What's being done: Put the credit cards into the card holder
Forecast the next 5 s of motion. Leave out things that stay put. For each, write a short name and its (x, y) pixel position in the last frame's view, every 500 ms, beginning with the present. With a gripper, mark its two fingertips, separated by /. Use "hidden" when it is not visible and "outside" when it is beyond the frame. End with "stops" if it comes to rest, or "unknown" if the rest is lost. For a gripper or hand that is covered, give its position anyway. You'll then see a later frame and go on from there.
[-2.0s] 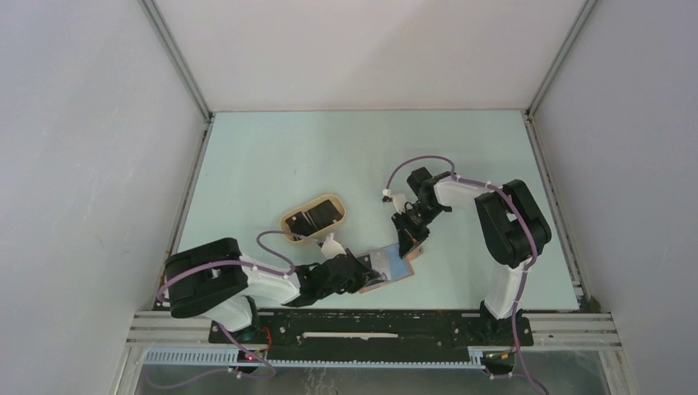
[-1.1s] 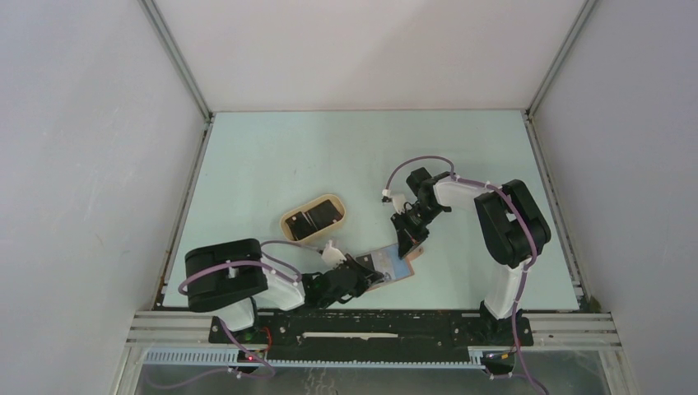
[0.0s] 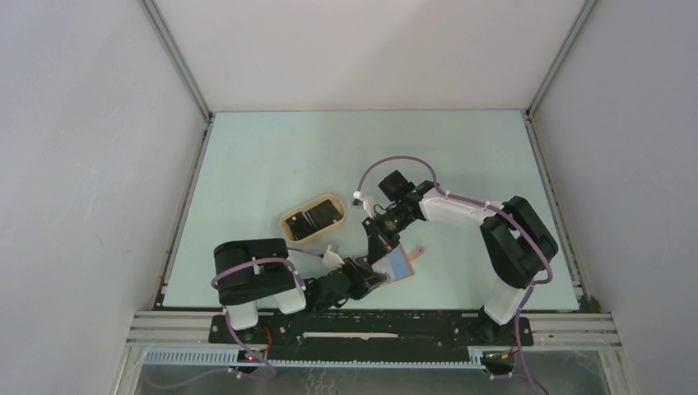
silver credit card: (378, 265) (378, 265) (378, 265) (384, 265) (388, 268) (390, 268) (389, 268) (389, 268) (391, 269) (400, 273) (403, 274)
robot's right gripper: (369, 262)/(369, 262) (360, 269)/(360, 269) (364, 265)/(364, 265) (373, 259)/(373, 259) (380, 259)/(380, 259) (380, 271)/(380, 271) (374, 271)/(374, 271) (375, 271)/(375, 271) (378, 272)/(378, 272) (387, 273)/(387, 273) (394, 260)/(394, 260)

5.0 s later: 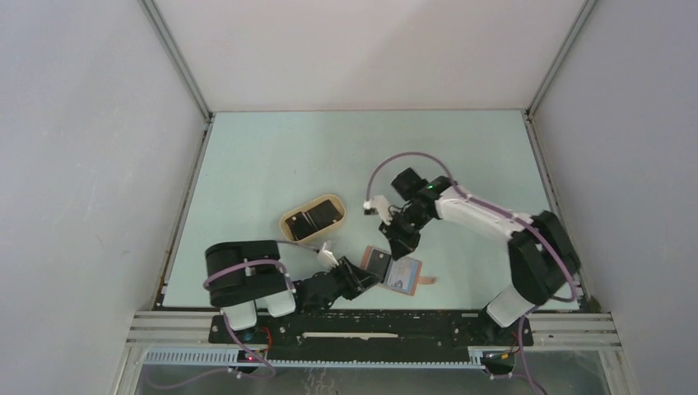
robot's left gripper: (379, 278)/(382, 276) (372, 250)/(384, 253) (366, 243)/(383, 251) (387, 258)/(387, 258) (388, 264)/(388, 264) (391, 262)/(391, 262) (384, 264)/(384, 264) (380, 257)/(381, 257) (359, 232)/(376, 243) (359, 241)/(376, 253) (362, 243)/(378, 256)
robot's right gripper: (394, 258)/(394, 258) (416, 228)/(422, 209) (422, 267)/(420, 249) (413, 275)/(408, 264) (412, 274)/(405, 264) (411, 275)/(403, 264) (409, 271)/(401, 259) (415, 262)/(410, 240) (417, 273)/(417, 254) (430, 279)/(433, 264) (430, 281)/(433, 274)

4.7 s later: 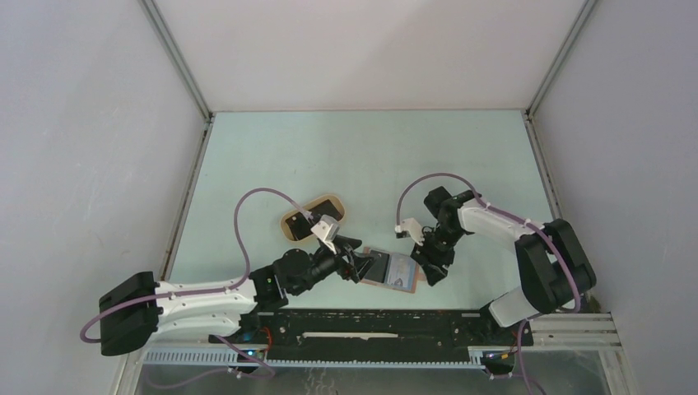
silver credit card: (401, 273) (401, 271) (404, 261) (406, 254) (406, 254) (405, 254) (404, 254) (403, 254) hidden hidden (383, 264)
robot's left gripper: (362, 242)/(379, 255) (363, 244)/(379, 256) (364, 245)/(377, 254) (375, 255)/(381, 257) (391, 256)/(391, 256) (390, 259)/(390, 259) (391, 258)/(391, 258) (388, 256)/(389, 256) (373, 255)/(378, 255) (367, 257)/(373, 256) (358, 252)/(365, 253)
robot's right gripper: (430, 284)/(433, 271) (431, 272)/(431, 271) (425, 232)/(428, 225) (405, 237)/(409, 232) (407, 249)/(413, 247) (407, 252)/(413, 250) (405, 252)/(409, 251) (401, 249)/(404, 249) (393, 257)/(396, 256) (385, 264)/(389, 262) (388, 255)/(390, 250)

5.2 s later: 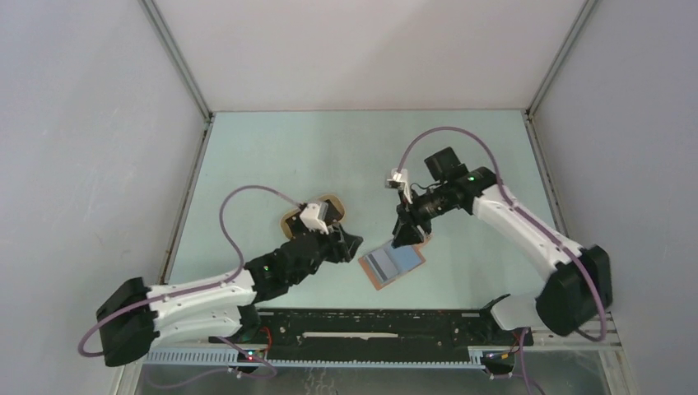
robot's left gripper: (345, 235)/(360, 238) (283, 209)/(307, 205) (270, 226)/(285, 216) (277, 229)/(286, 221) (280, 228)/(286, 222) (280, 228)/(286, 223) (280, 229)/(286, 223) (281, 229)/(286, 224) (281, 229)/(286, 224) (281, 229)/(286, 224) (279, 224)/(290, 216)
robot's right gripper: (392, 246)/(393, 235) (356, 199)/(357, 180) (298, 201)/(305, 197) (298, 207)/(305, 205) (301, 217)/(307, 215) (302, 222)/(306, 221) (302, 224)/(305, 223) (296, 226)/(299, 225) (298, 226)/(302, 225) (301, 224)/(301, 224) (311, 217)/(311, 217)

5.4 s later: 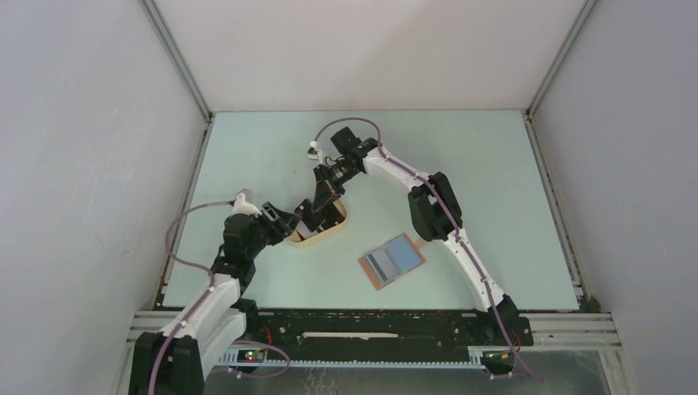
robot's left gripper: (288, 222)/(299, 216) (295, 220)/(304, 215) (303, 217)/(306, 215) (306, 213)/(306, 213) (307, 214)/(307, 214) (309, 215)/(309, 215) (310, 214)/(310, 214) (306, 214)/(312, 210) (308, 211)/(312, 207) (313, 206)/(313, 206) (313, 207)/(313, 207)

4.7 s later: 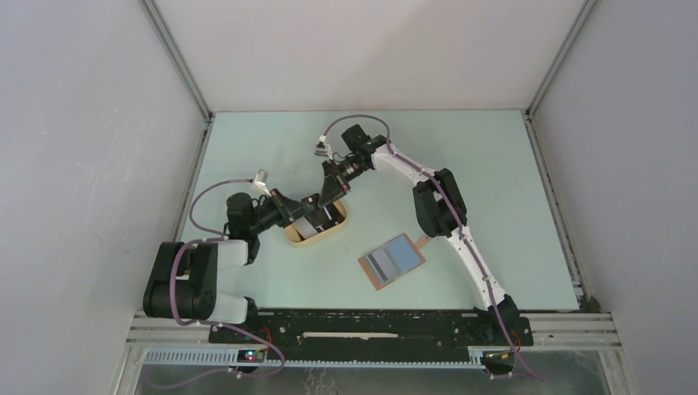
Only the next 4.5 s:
robot's left gripper: (313, 207)/(313, 207) (313, 206)/(313, 206) (314, 203)/(314, 203) (313, 203)/(313, 203) (313, 206)/(313, 206) (314, 203)/(314, 203) (313, 203)/(315, 202) (285, 195)/(301, 192) (304, 208)/(317, 204) (314, 210)/(320, 208)

